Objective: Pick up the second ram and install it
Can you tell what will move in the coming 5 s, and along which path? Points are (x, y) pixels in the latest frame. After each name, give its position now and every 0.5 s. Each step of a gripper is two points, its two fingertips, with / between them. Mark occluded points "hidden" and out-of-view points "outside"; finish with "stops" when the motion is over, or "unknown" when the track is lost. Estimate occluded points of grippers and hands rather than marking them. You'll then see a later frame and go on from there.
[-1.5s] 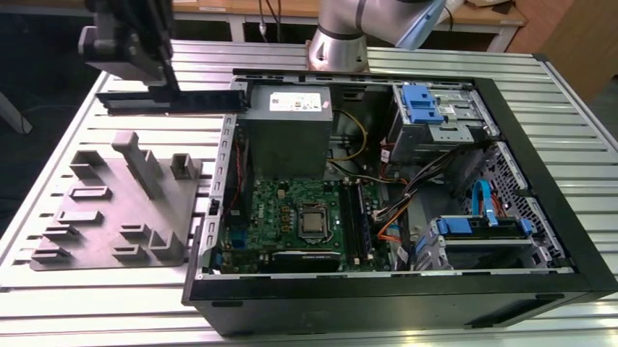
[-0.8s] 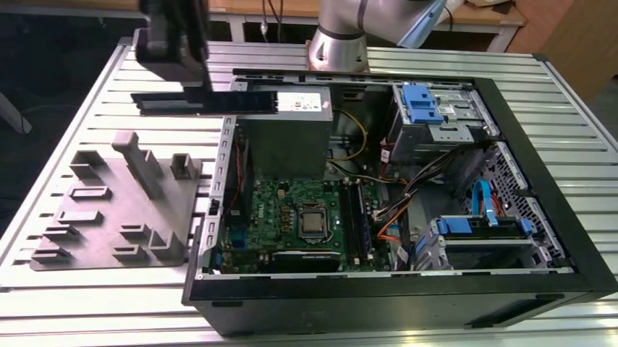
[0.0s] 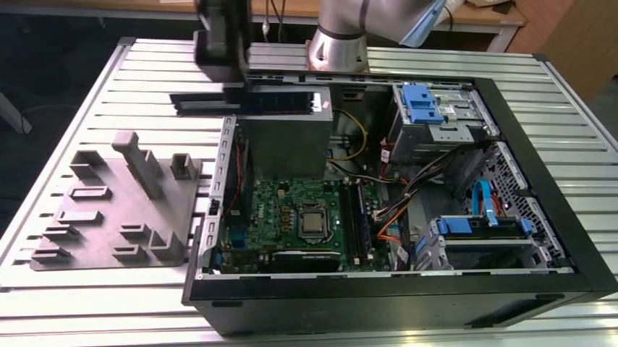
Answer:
RAM stick: (242, 104) (266, 104) (290, 105) (313, 105) (329, 106) (340, 107) (351, 108) (354, 112) (353, 118) (351, 122) (348, 127)
gripper: (236, 113)/(236, 113) (260, 113)/(260, 113) (283, 113)/(283, 113) (306, 113)/(306, 113) (329, 113)/(329, 113) (348, 114)/(348, 114) (350, 115)/(350, 115) (350, 118)/(350, 118) (349, 124)/(349, 124) (346, 130)/(346, 130) (344, 132)/(344, 132)

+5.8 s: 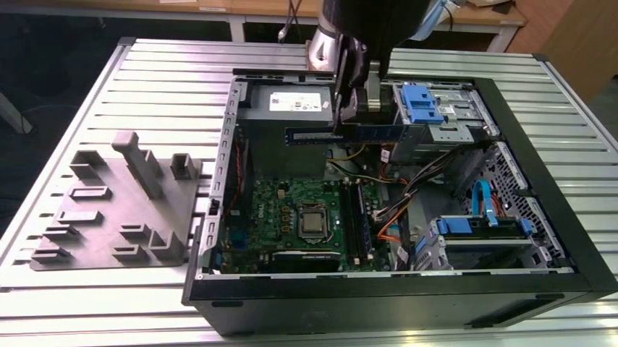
RAM stick: (345, 135) (343, 141) (341, 146) (339, 151) (338, 155) (337, 160) (335, 165) (333, 170) (332, 174) stops
gripper: (342, 141)/(342, 141) (341, 147)/(341, 147) (340, 152)/(340, 152) (339, 157)/(339, 157) (338, 162)/(338, 162) (336, 167)/(336, 167) (334, 171)/(334, 171) (333, 176)/(333, 176) (332, 180)/(332, 180) stops

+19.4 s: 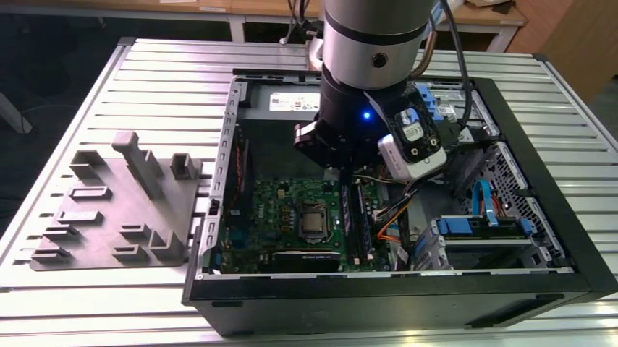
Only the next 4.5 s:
RAM stick: (347, 190) (347, 190) (348, 191) (351, 195) (354, 198) (357, 202) (360, 205) (361, 209) (361, 212) (361, 214)
gripper: (346, 186)/(346, 186) (346, 187)/(346, 187) (346, 187)/(346, 187) (350, 188)/(350, 188) (357, 190)/(357, 190) (361, 193)/(361, 193) (361, 196)/(361, 196) (361, 199)/(361, 199) (362, 201)/(362, 201) (361, 204)/(361, 204)

